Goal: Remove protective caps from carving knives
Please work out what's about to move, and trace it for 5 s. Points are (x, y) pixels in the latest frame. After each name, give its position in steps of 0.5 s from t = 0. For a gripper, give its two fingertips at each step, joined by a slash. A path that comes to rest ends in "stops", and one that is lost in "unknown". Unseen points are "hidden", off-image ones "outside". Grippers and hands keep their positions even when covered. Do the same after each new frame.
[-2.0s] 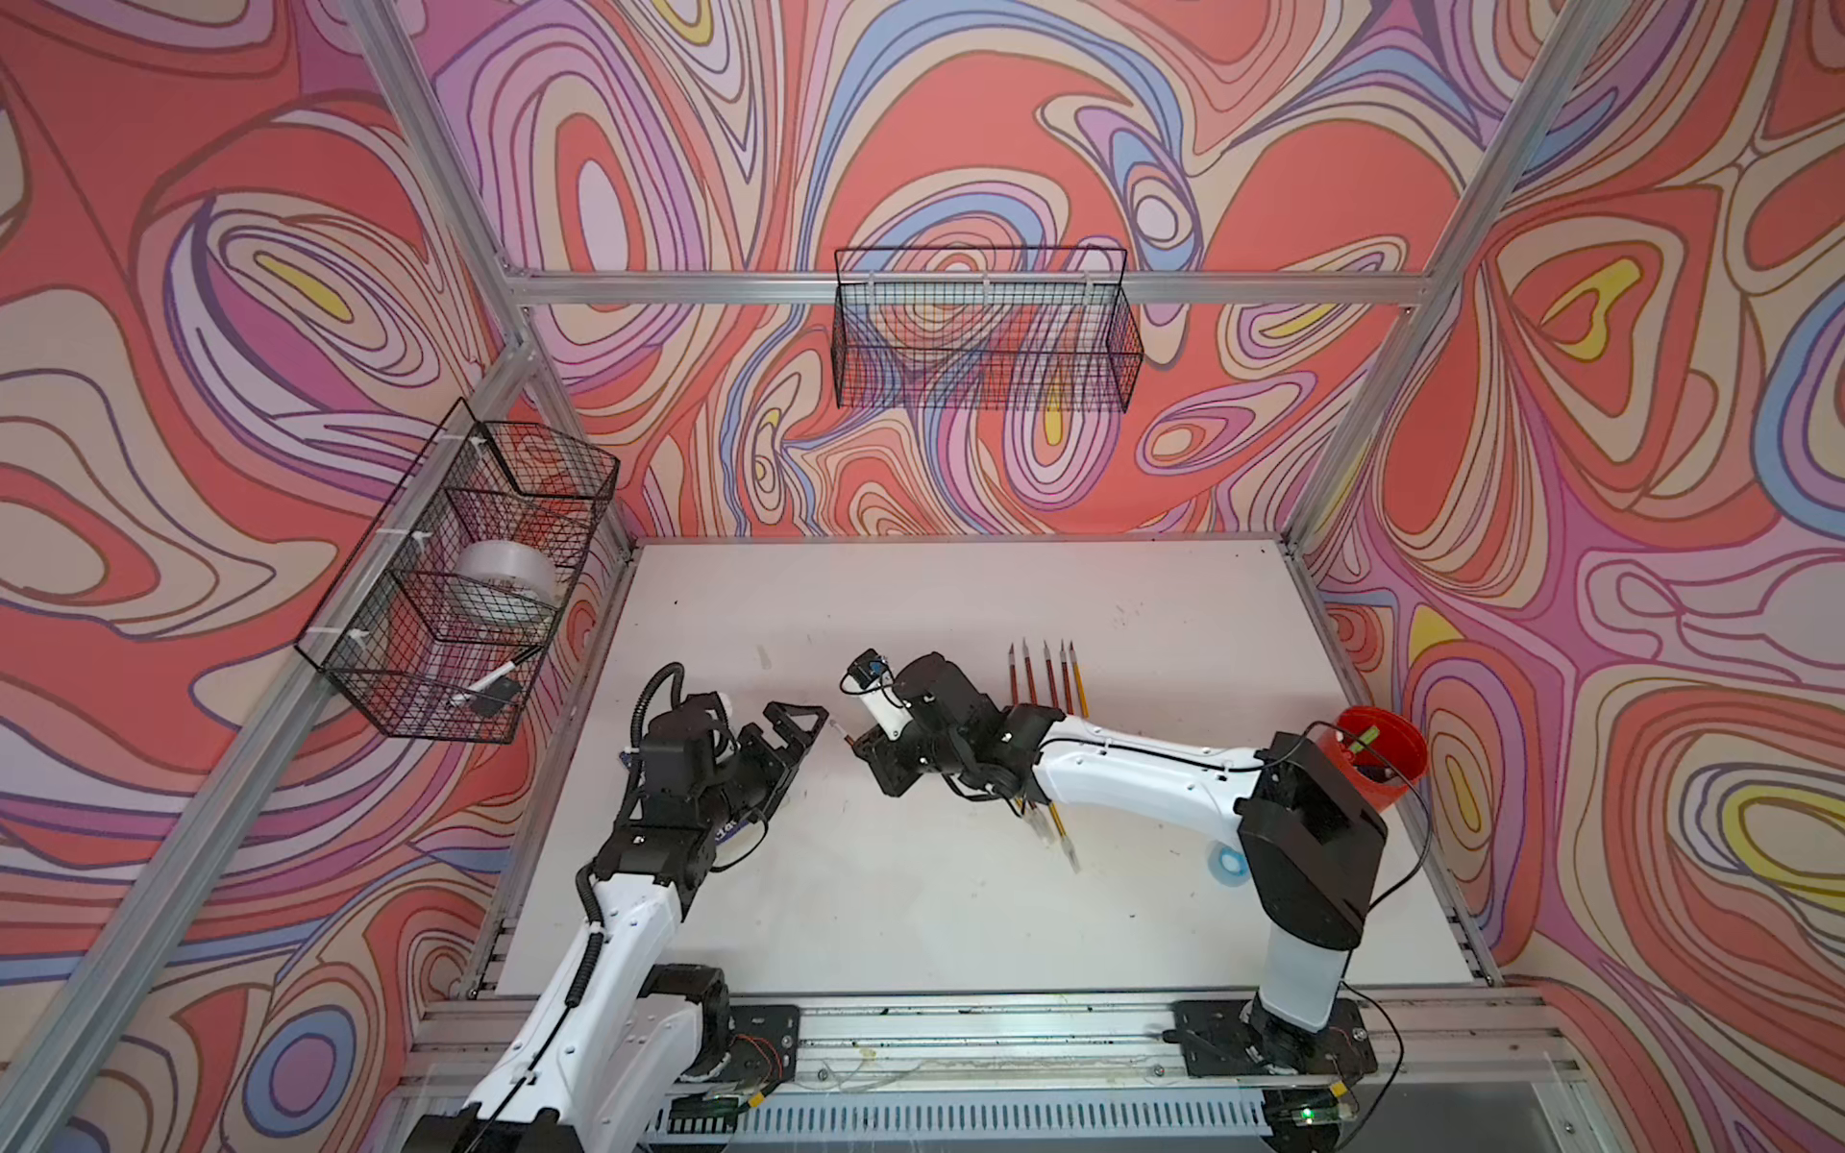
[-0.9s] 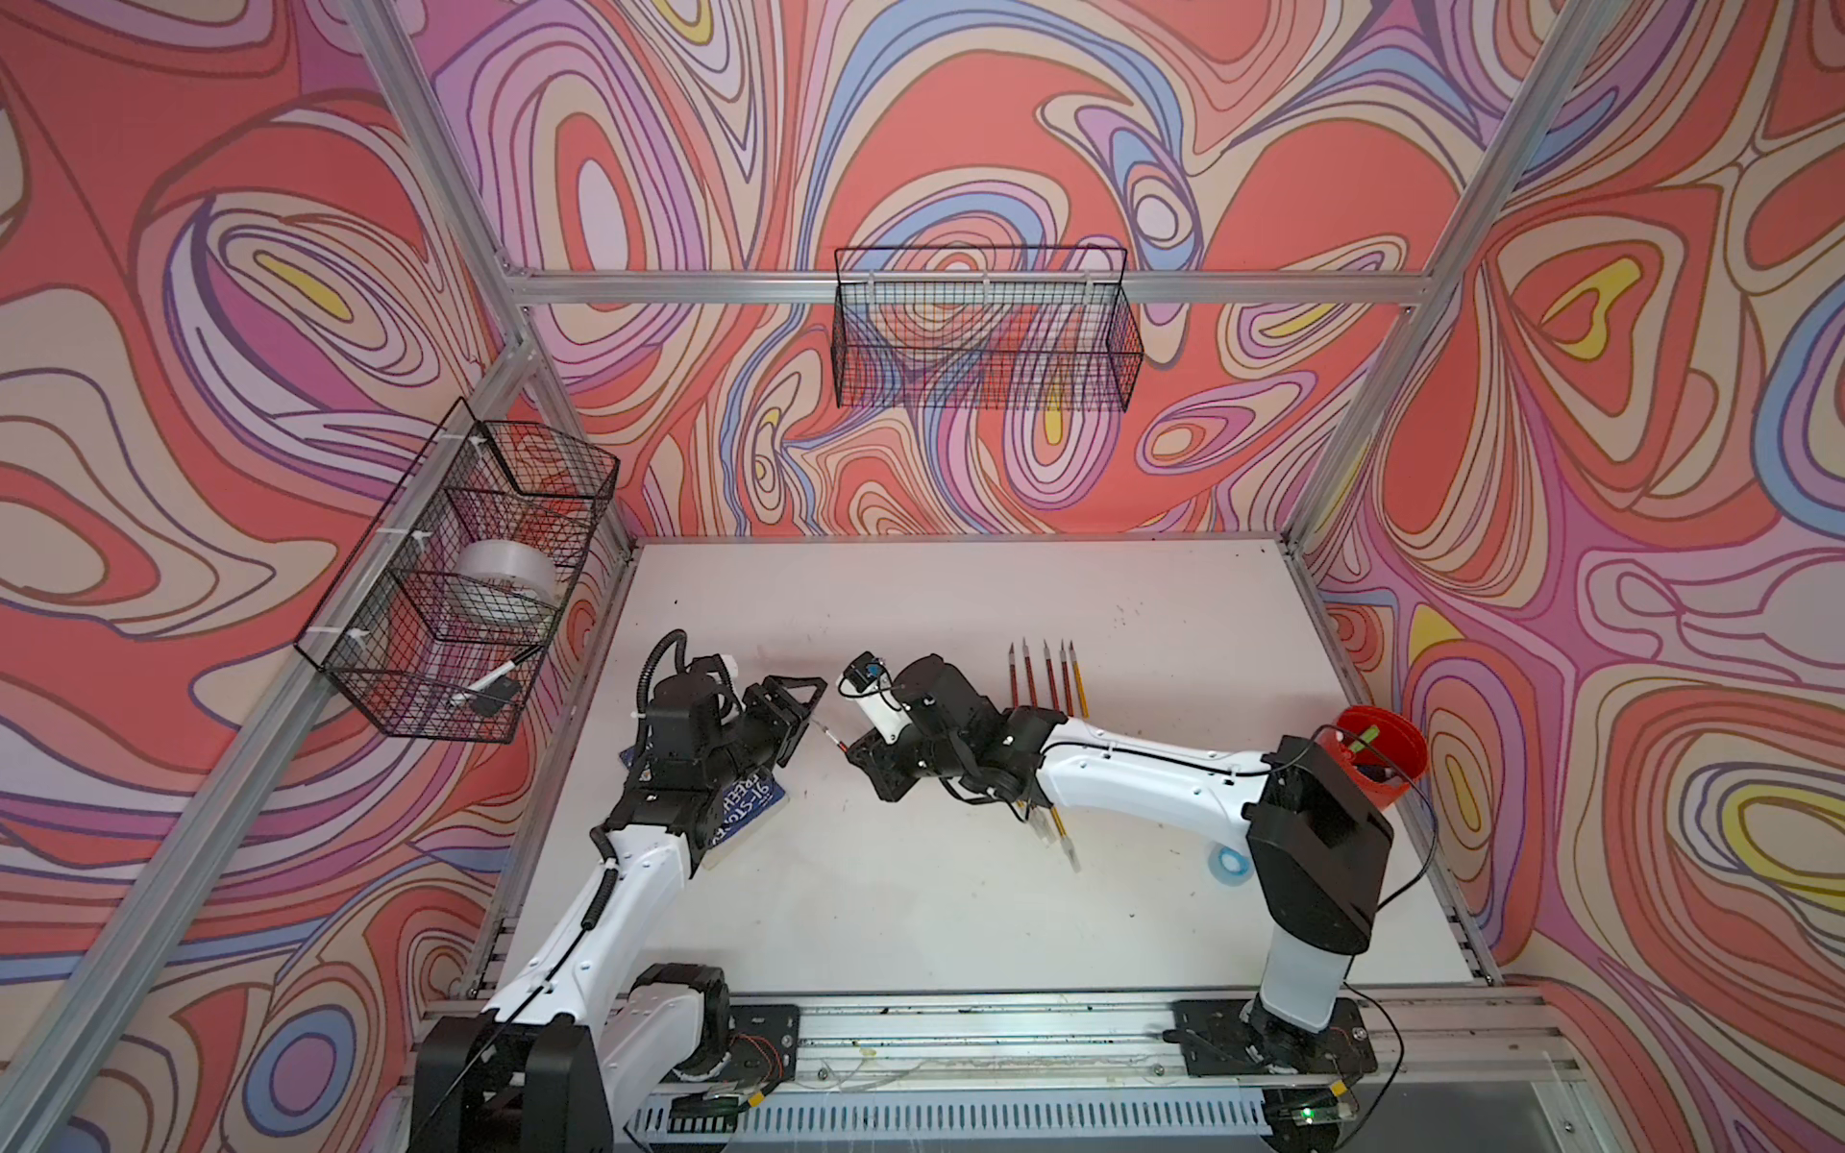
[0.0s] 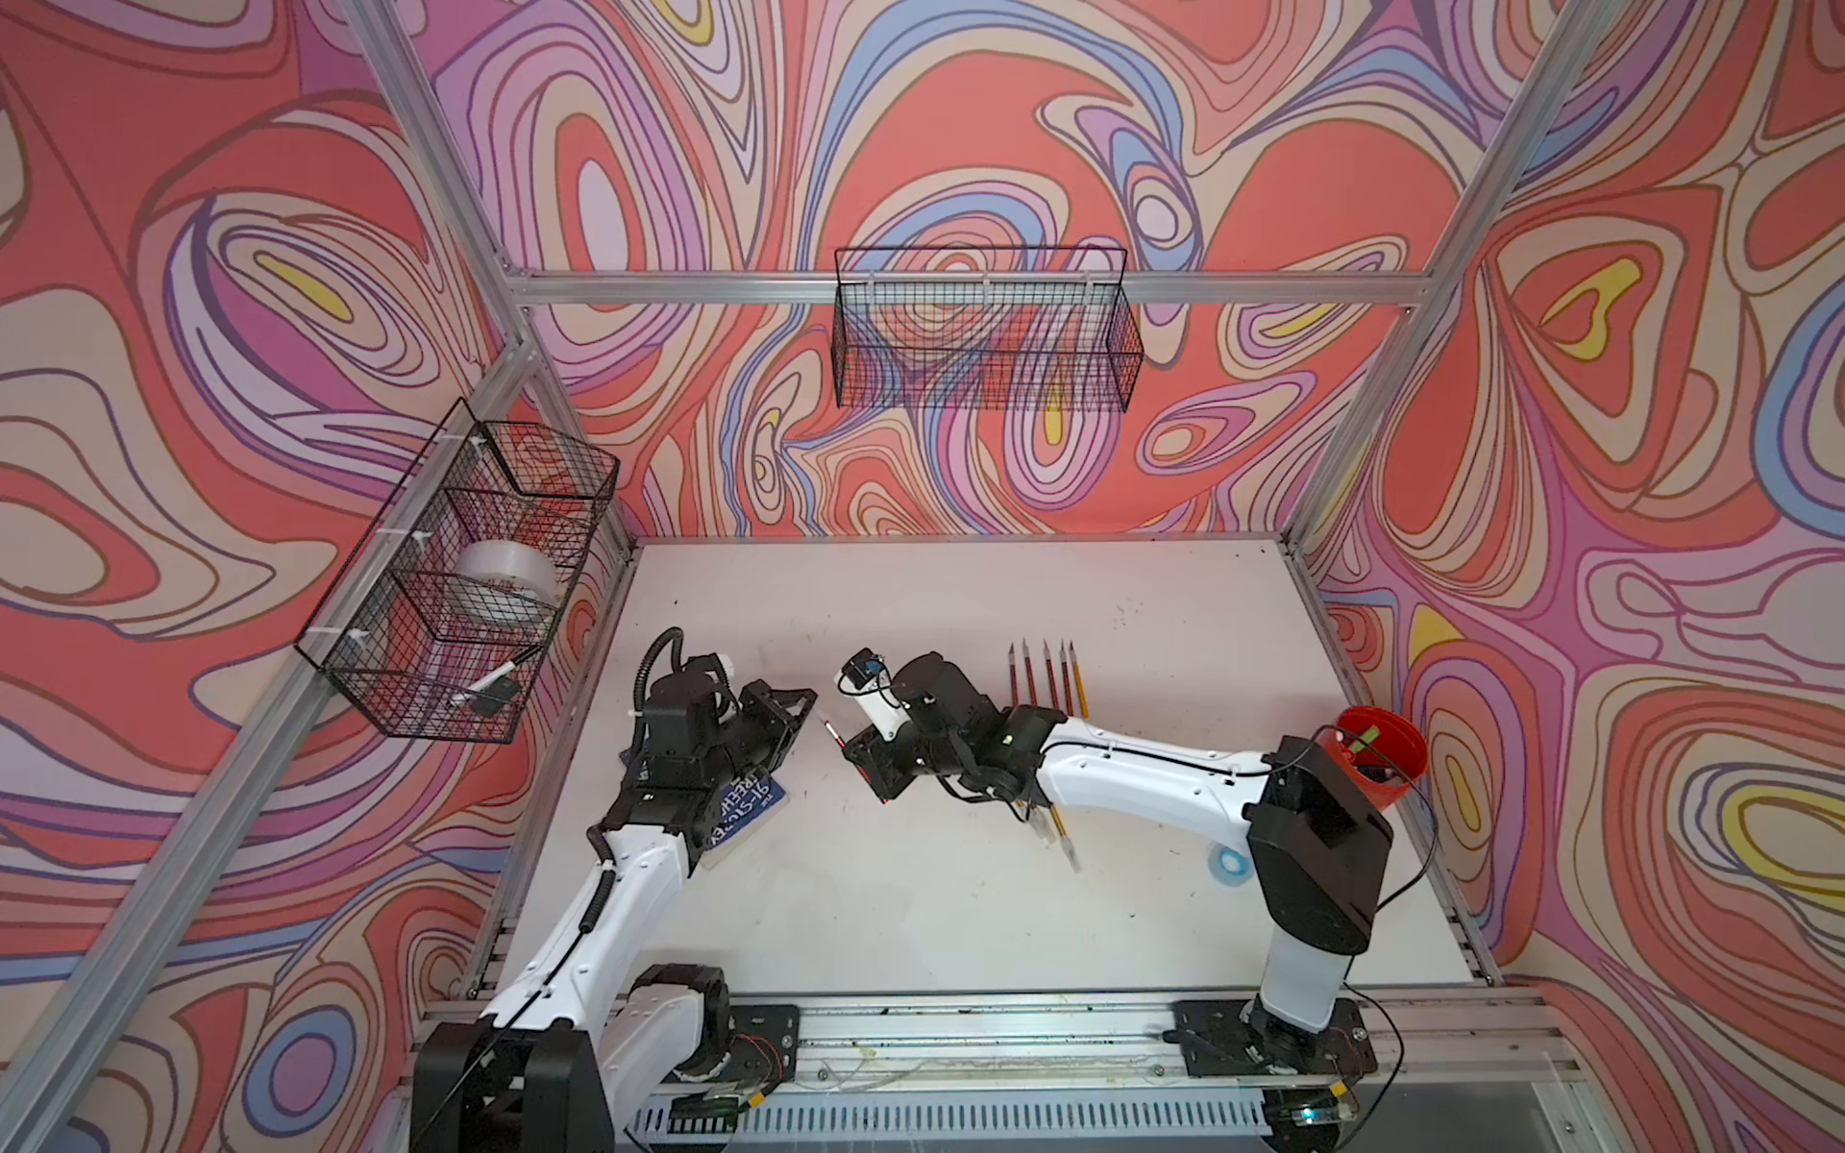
red carving knife: (856, 761) (859, 767) (874, 778) (895, 760) (918, 729) (942, 700) (964, 686) (971, 678) (980, 679) stops
robot's left gripper: (813, 699)/(815, 695) (813, 705)/(815, 702) (797, 704)/(800, 701) (767, 724)/(771, 720) (767, 719)/(772, 715) (764, 727)/(783, 715) (757, 733)/(786, 715) (753, 726)/(795, 700) (761, 711)/(805, 685) stops
robot's right gripper: (846, 752)/(848, 750) (853, 765)/(856, 763) (872, 785)/(875, 783) (888, 772)/(890, 770) (924, 724)/(927, 723) (940, 692)/(943, 692) (966, 676)/(968, 675) (967, 671)/(970, 671) (977, 667)/(980, 667) stops

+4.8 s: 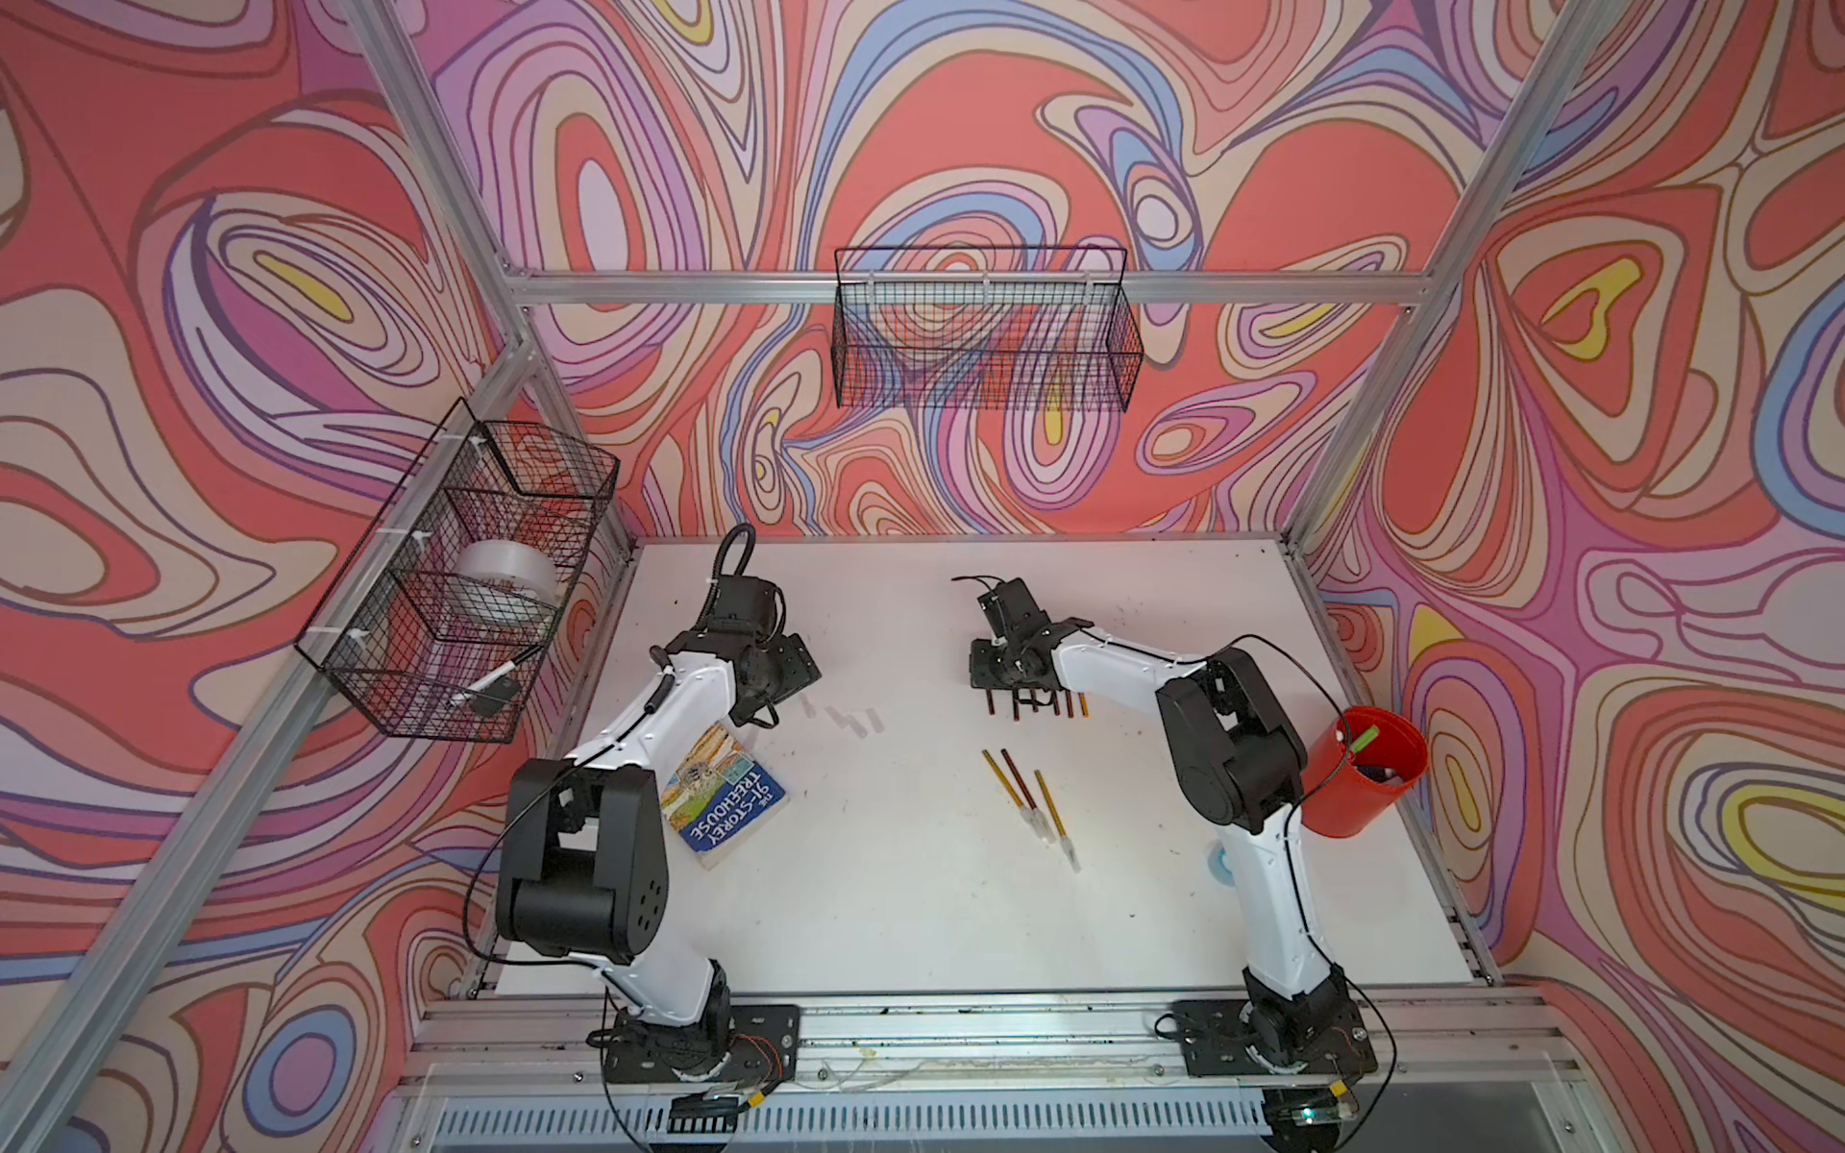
yellow carving knife: (1009, 790) (1009, 790) (1009, 790) (1009, 790) (1009, 790) (1006, 791) (1000, 794) (949, 817) (917, 833) stops
clear protective cap: (1032, 824) (1032, 824) (1032, 824) (1032, 824) (1032, 824) (1029, 826) (1024, 828) (981, 843) (954, 856) hidden hidden
robot's left gripper: (760, 699)/(807, 670) (758, 704)/(807, 674) (756, 703)/(804, 672) (759, 709)/(807, 677) (760, 712)/(806, 682) (763, 724)/(809, 693) (763, 724)/(809, 694) (763, 727)/(810, 696) (757, 751)/(805, 719) (766, 762)/(811, 732) (830, 755)/(838, 750)
robot's right gripper: (985, 670)/(988, 670) (977, 669)/(990, 670) (977, 670)/(996, 671) (986, 672)/(995, 672) (1002, 765)/(1013, 761) (1020, 801)/(1032, 795) (999, 799)/(1006, 795) (947, 820)/(949, 818) (916, 841)/(921, 834) (912, 838)/(924, 824) (937, 889)/(937, 889)

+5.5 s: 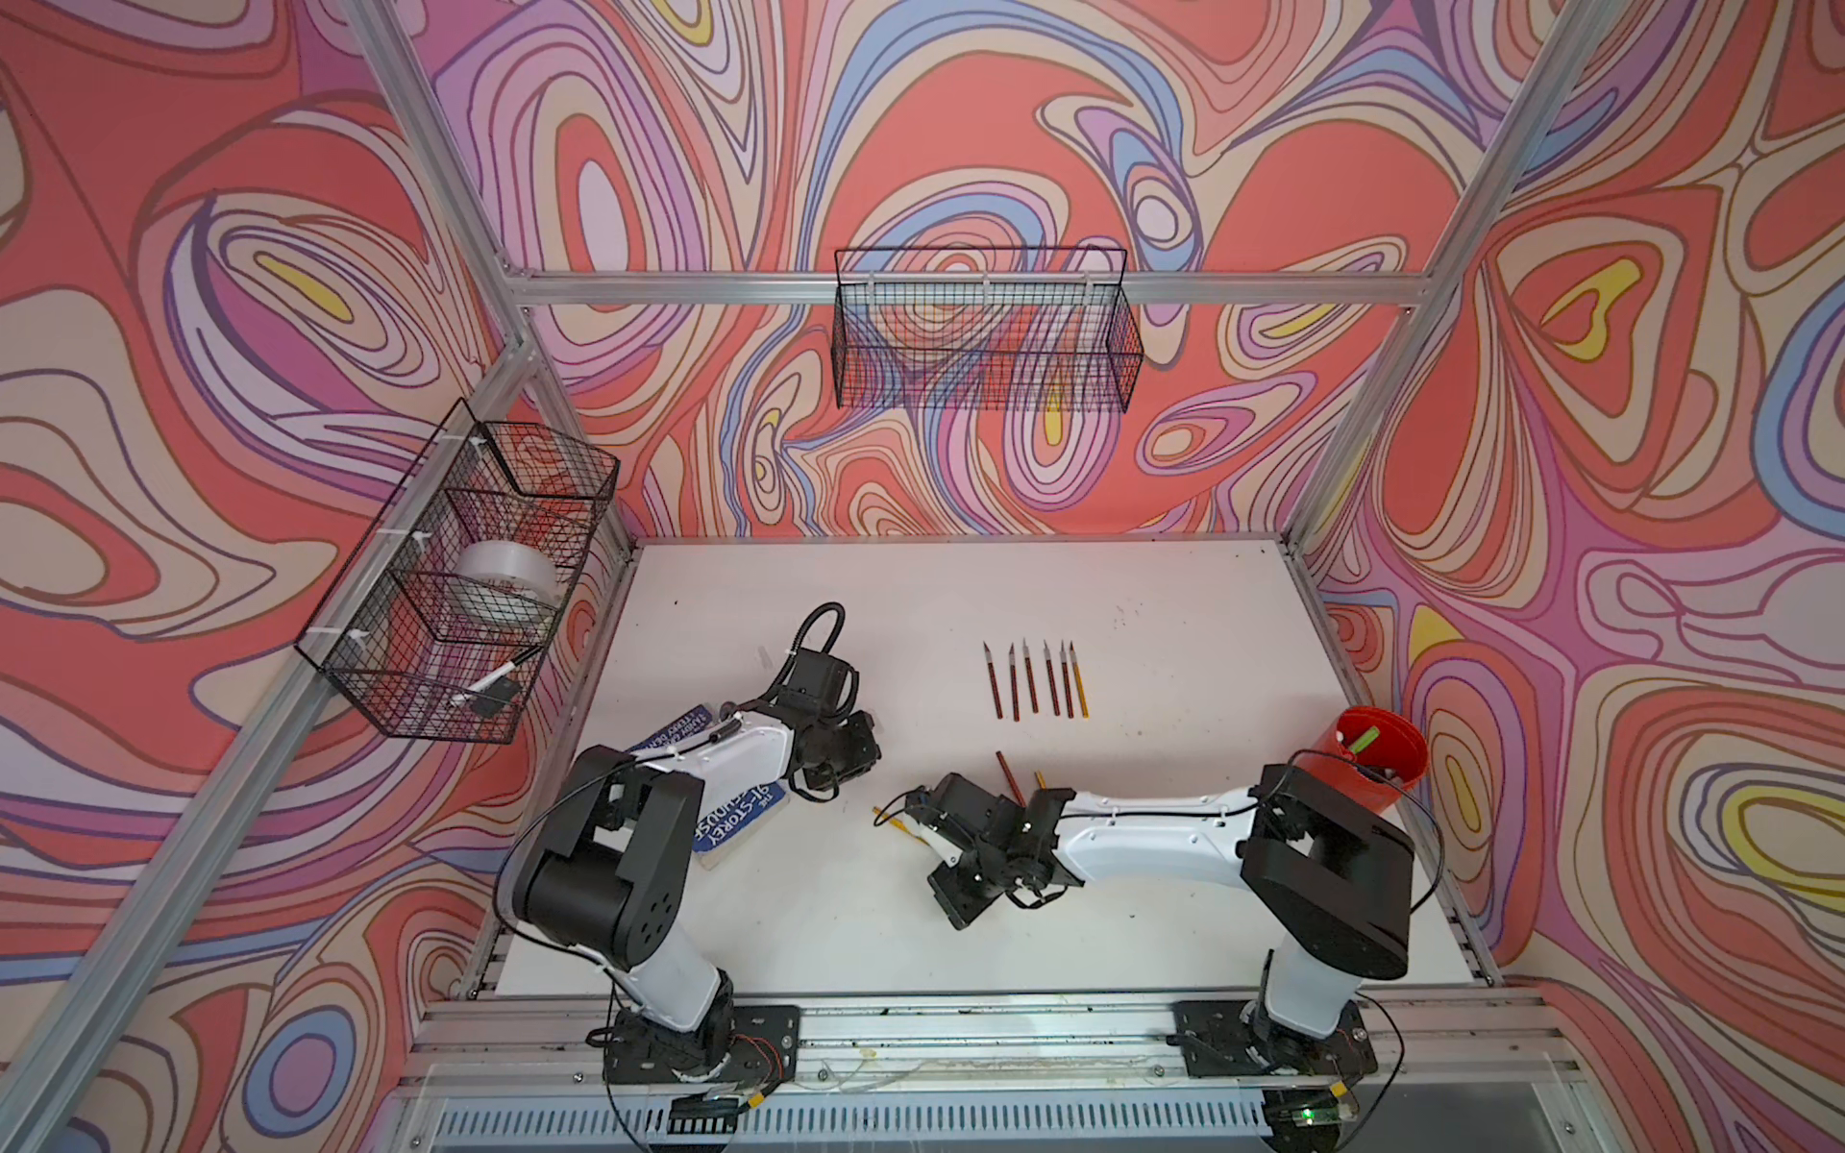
yellow carving knife: (922, 842) (920, 827) (934, 801) (927, 807) (928, 807) (928, 805) (928, 804) (934, 822) (954, 804) (957, 809) (959, 822)
clear protective cap: hidden hidden hidden (960, 786) (960, 784) hidden hidden hidden (969, 761) (973, 749) (965, 700)
robot's left gripper: (874, 760)/(874, 760) (893, 773)/(893, 773) (911, 791)/(912, 791) (898, 817)/(900, 816) (886, 802)/(928, 797) (908, 805)/(952, 810) (935, 801)/(948, 804) (940, 807)/(944, 808) (965, 783)/(969, 784) stops
robot's right gripper: (944, 898)/(944, 897) (963, 855)/(963, 855) (976, 811)/(976, 811) (963, 792)/(964, 792) (978, 780)/(979, 780) (988, 760)/(989, 760) (999, 760)/(999, 760) (994, 759)/(998, 759) (965, 758)/(983, 761) (970, 753)/(971, 753) (959, 705)/(960, 706)

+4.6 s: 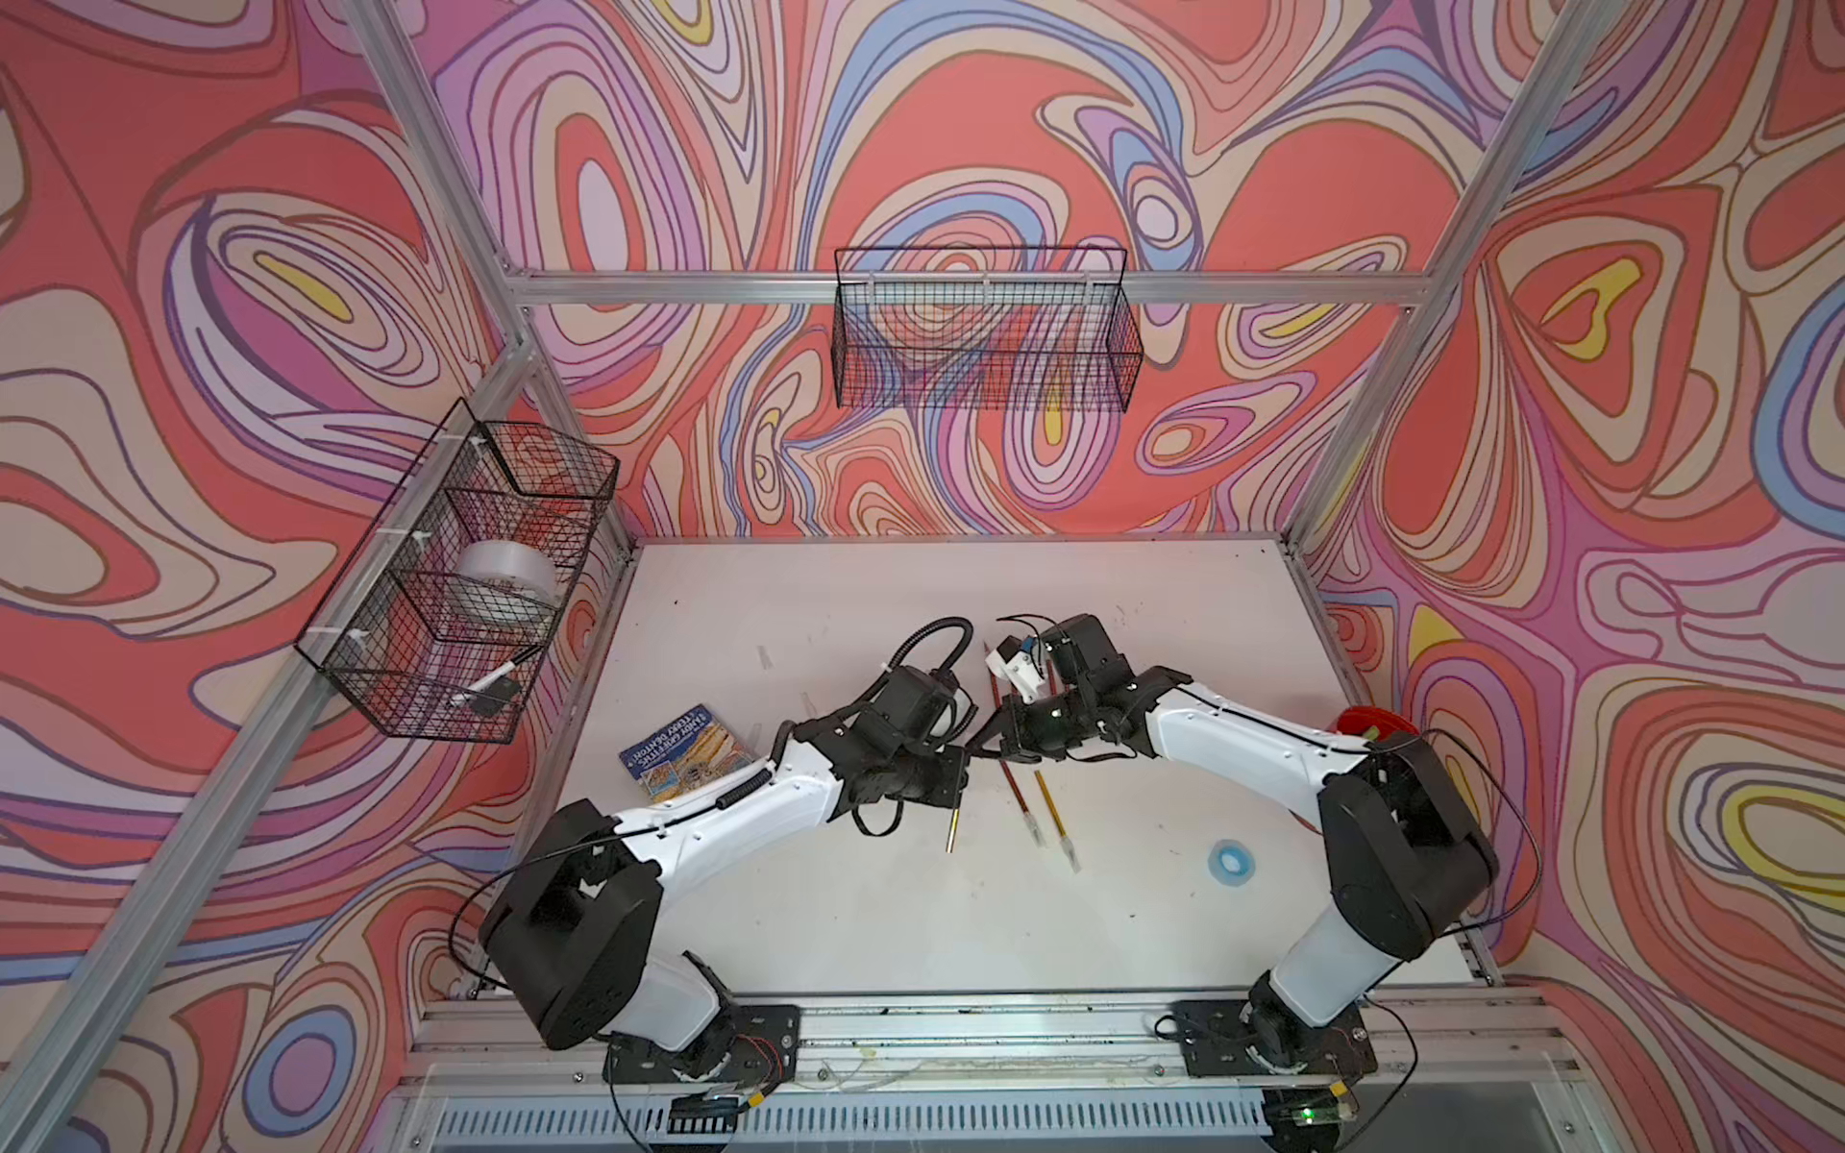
yellow carving knife: (957, 810) (960, 824) (971, 781) (988, 714) (982, 694) stops
clear protective cap: (974, 747) (963, 689) (1007, 685) (1071, 703) (1086, 711) (1079, 721) (1058, 735) (922, 775) (879, 761) stops
robot's left gripper: (963, 781)/(967, 782) (967, 796)/(971, 797) (956, 765)/(959, 765) (992, 690)/(995, 690) (981, 674)/(984, 673) (955, 675)/(984, 668) (920, 680)/(955, 671) (796, 719)/(836, 703) (762, 753)/(807, 734) (812, 757)/(847, 744) (849, 751)/(887, 739)
robot's right gripper: (969, 749)/(970, 749) (958, 695)/(959, 696) (1039, 644)/(1040, 645) (1083, 699)/(1084, 700) (1089, 712)/(1090, 712) (1090, 717)/(1092, 717) (1059, 733)/(1060, 733) (925, 772)/(926, 772) (881, 764)/(900, 759) (990, 773)/(1009, 766) (1020, 810)/(1037, 803)

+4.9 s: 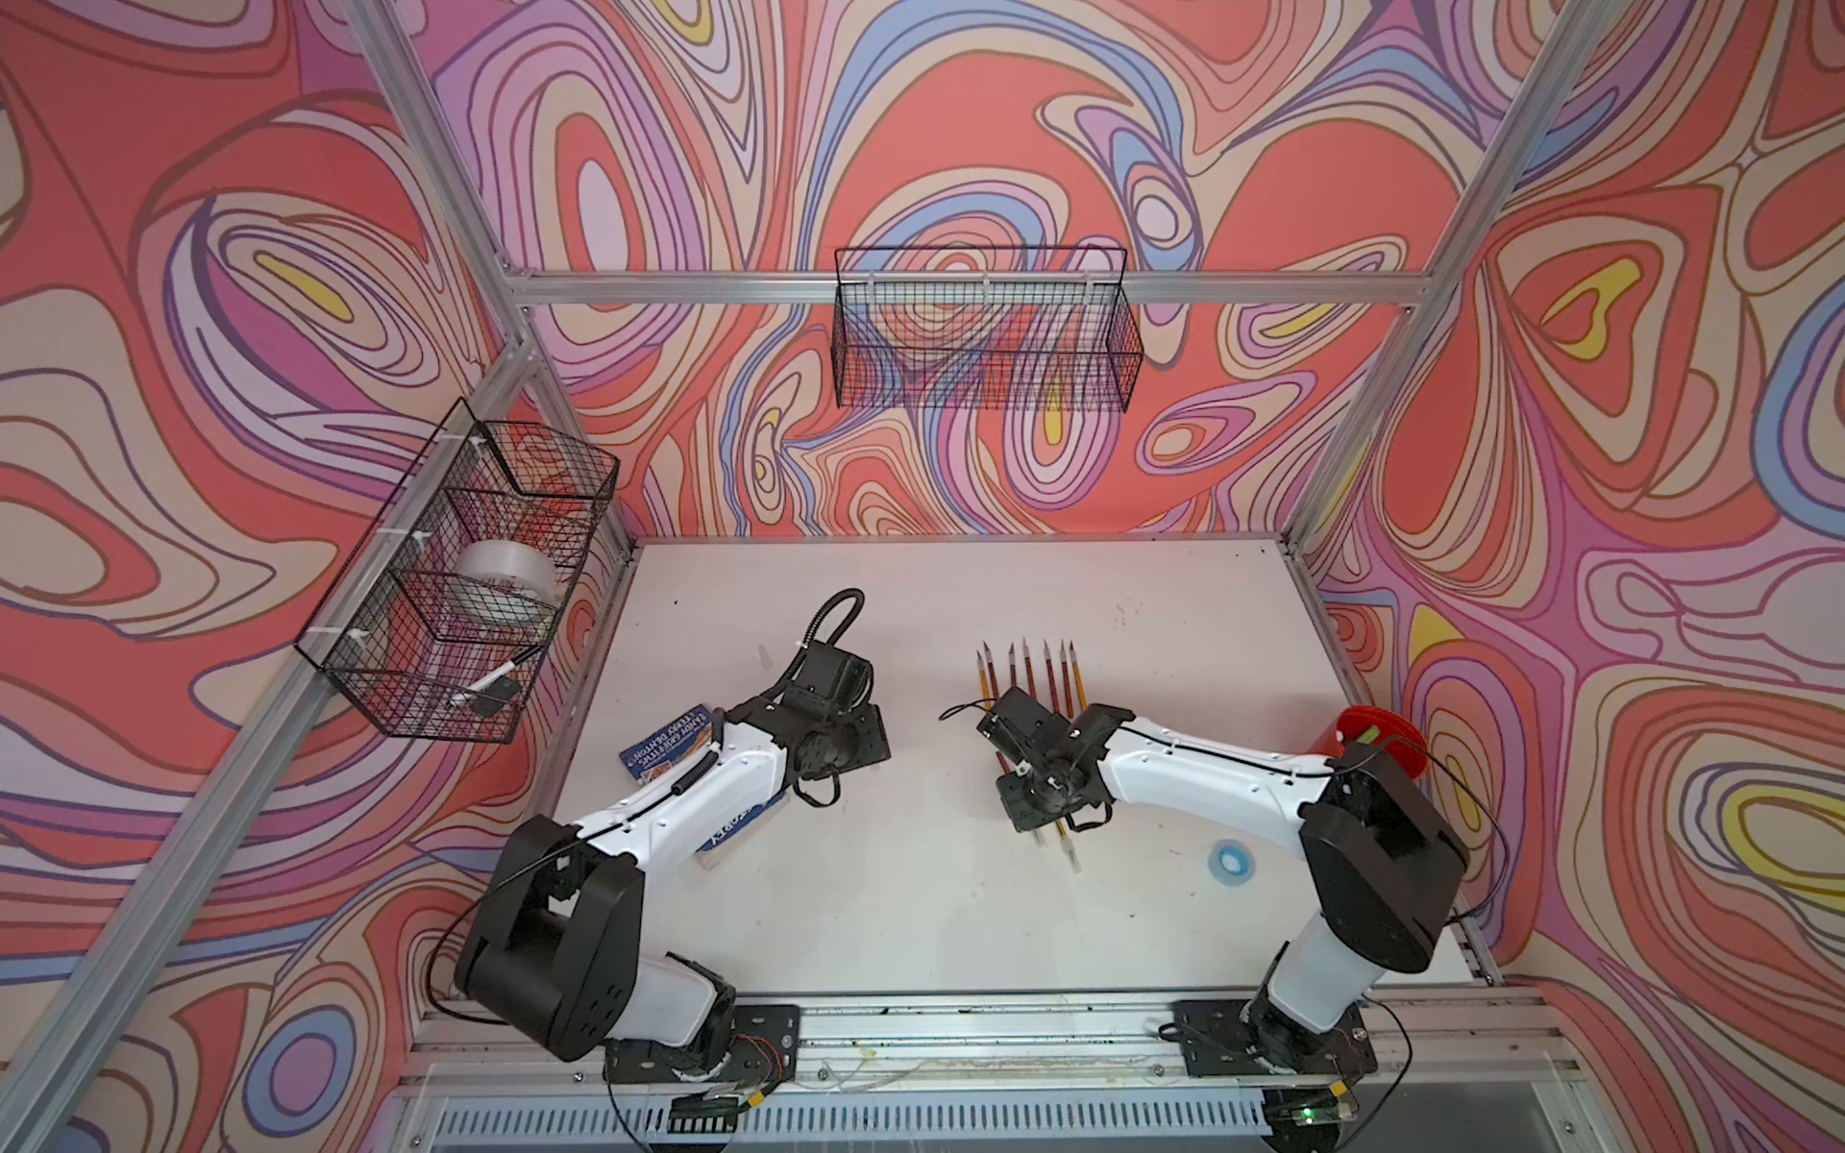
red carving knife: (1020, 798) (1020, 798) (993, 797) (954, 793) (931, 790) (917, 790) (905, 784) (891, 770) (871, 753) (858, 746) (850, 721)
robot's left gripper: (847, 750)/(884, 738) (853, 751)/(891, 739) (853, 751)/(892, 739) (850, 783)/(903, 769) (861, 766)/(901, 746) (882, 751)/(897, 741) (890, 735)/(893, 732) (869, 721)/(873, 719) (857, 716)/(859, 714) (841, 713)/(843, 710) (834, 682)/(836, 679)
robot's right gripper: (1021, 808)/(1040, 801) (1017, 814)/(1034, 807) (987, 793)/(990, 792) (948, 792)/(950, 791) (919, 783)/(921, 781) (904, 782)/(906, 780) (888, 775)/(898, 768) (899, 792)/(915, 778) (906, 793)/(907, 792) (909, 795)/(915, 790) (832, 798)/(851, 785)

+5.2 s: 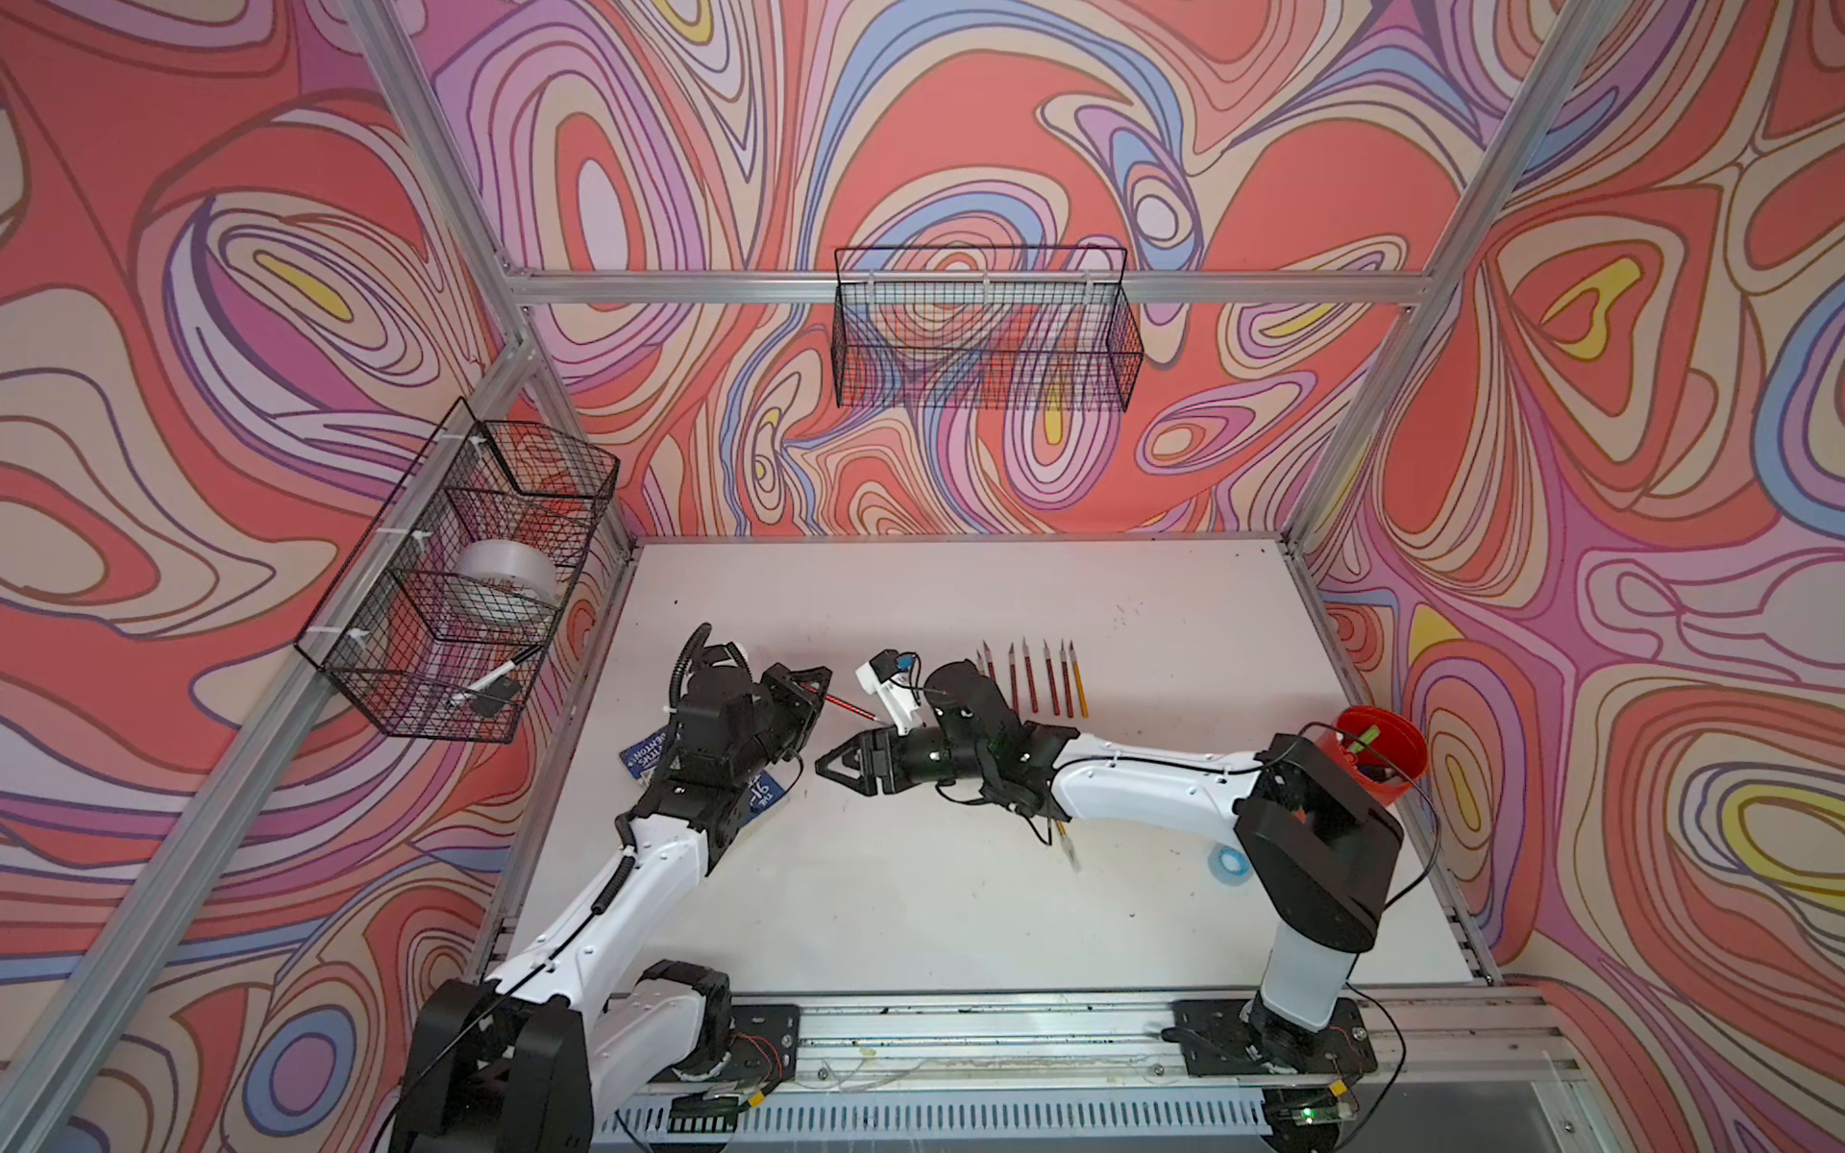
red carving knife: (848, 706) (837, 683) (833, 665) (842, 636) (847, 637) (874, 663) (903, 699) (905, 714) (896, 721) (885, 725) (879, 729)
robot's left gripper: (827, 675)/(829, 672) (812, 651)/(813, 648) (814, 646)/(816, 643) (826, 644)/(827, 641) (823, 661)/(838, 642) (781, 694)/(820, 662) (859, 671)/(888, 648) (870, 672)/(884, 661) (871, 666)/(874, 664) (851, 671)/(853, 669) (844, 685)/(847, 684)
robot's right gripper: (817, 767)/(841, 761) (825, 680)/(844, 689) (836, 656)/(846, 666) (839, 638)/(840, 640) (843, 633)/(845, 634) (868, 658)/(871, 657) (911, 707)/(913, 705) (899, 714)/(901, 712) (893, 718)/(895, 716) (879, 722)/(881, 720) (876, 737)/(878, 735)

